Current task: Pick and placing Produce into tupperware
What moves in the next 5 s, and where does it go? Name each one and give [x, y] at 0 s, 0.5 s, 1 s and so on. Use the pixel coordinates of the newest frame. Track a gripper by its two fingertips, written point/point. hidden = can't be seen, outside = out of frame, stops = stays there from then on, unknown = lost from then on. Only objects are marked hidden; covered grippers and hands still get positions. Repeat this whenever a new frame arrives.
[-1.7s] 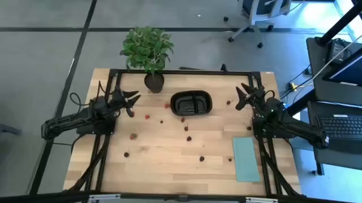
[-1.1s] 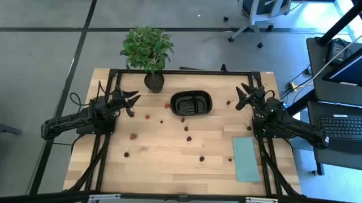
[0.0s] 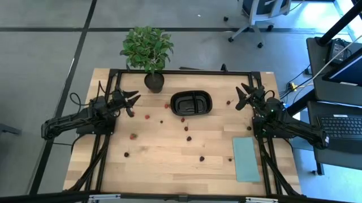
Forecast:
robot's right gripper: [236, 87]/[241, 84] [236, 87]/[241, 84] [236, 87]/[241, 84] [236, 87]/[241, 84] [237, 86]/[242, 83] [233, 91]/[237, 86] [230, 95]/[234, 90] [227, 101]/[232, 97] [226, 102]/[230, 97] [226, 105]/[230, 100] [227, 106]/[230, 102]

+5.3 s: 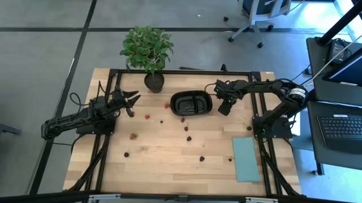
robot's right gripper: [227, 106]/[229, 103] [228, 105]/[229, 103] [217, 97]/[219, 94] [201, 99]/[202, 97] [201, 106]/[202, 104] [201, 107]/[202, 103] [201, 108]/[203, 101] [212, 105]/[215, 97] [229, 114]/[234, 107] [237, 120]/[244, 115] [237, 121]/[244, 116]

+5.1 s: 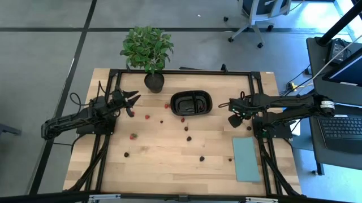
dark berry: [249, 128] [249, 128] [249, 128] [249, 128] [249, 128] [249, 128] [247, 127] [243, 124] hidden hidden hidden
robot's right gripper: [237, 121]/[244, 116] [238, 124]/[243, 120] [242, 127]/[246, 122] [244, 128]/[247, 125] [244, 128]/[246, 126] [245, 128]/[247, 126] [246, 127]/[246, 126] [233, 120]/[233, 120] [203, 104]/[203, 104] [197, 103]/[197, 103] [200, 102]/[200, 102]

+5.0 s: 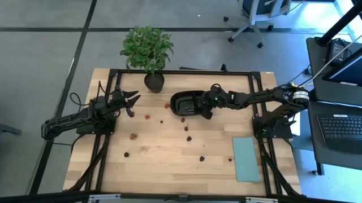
robot's right gripper: [200, 102]/[200, 102] [200, 102]/[200, 102] [199, 104]/[200, 100] [208, 112]/[210, 108] [220, 133]/[223, 129] [228, 150]/[230, 146] [228, 162]/[229, 159] [227, 164]/[230, 157] [228, 164]/[232, 156] [230, 163]/[233, 157] [230, 161]/[231, 157]

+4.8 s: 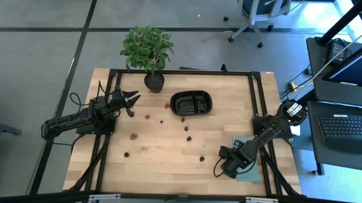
robot's right gripper: [230, 162]/[232, 157] [230, 160]/[231, 157] [229, 159]/[230, 157] [213, 144]/[213, 142] [191, 117]/[191, 115] [185, 103]/[186, 101] [187, 104]/[188, 102] [187, 105]/[187, 101] [187, 105]/[188, 101] [187, 106]/[188, 102] [187, 119]/[186, 114]

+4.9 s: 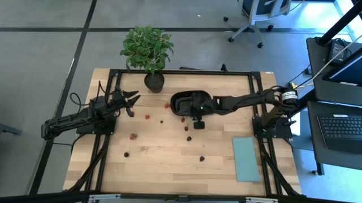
robot's right gripper: [187, 116]/[186, 111] [187, 128]/[186, 122] [186, 133]/[184, 128] [186, 135]/[184, 130] [189, 129]/[188, 124] [191, 129]/[190, 124] [191, 128]/[190, 124] [191, 127]/[191, 124] [191, 125]/[191, 125] [191, 124]/[191, 124] [195, 107]/[195, 107]

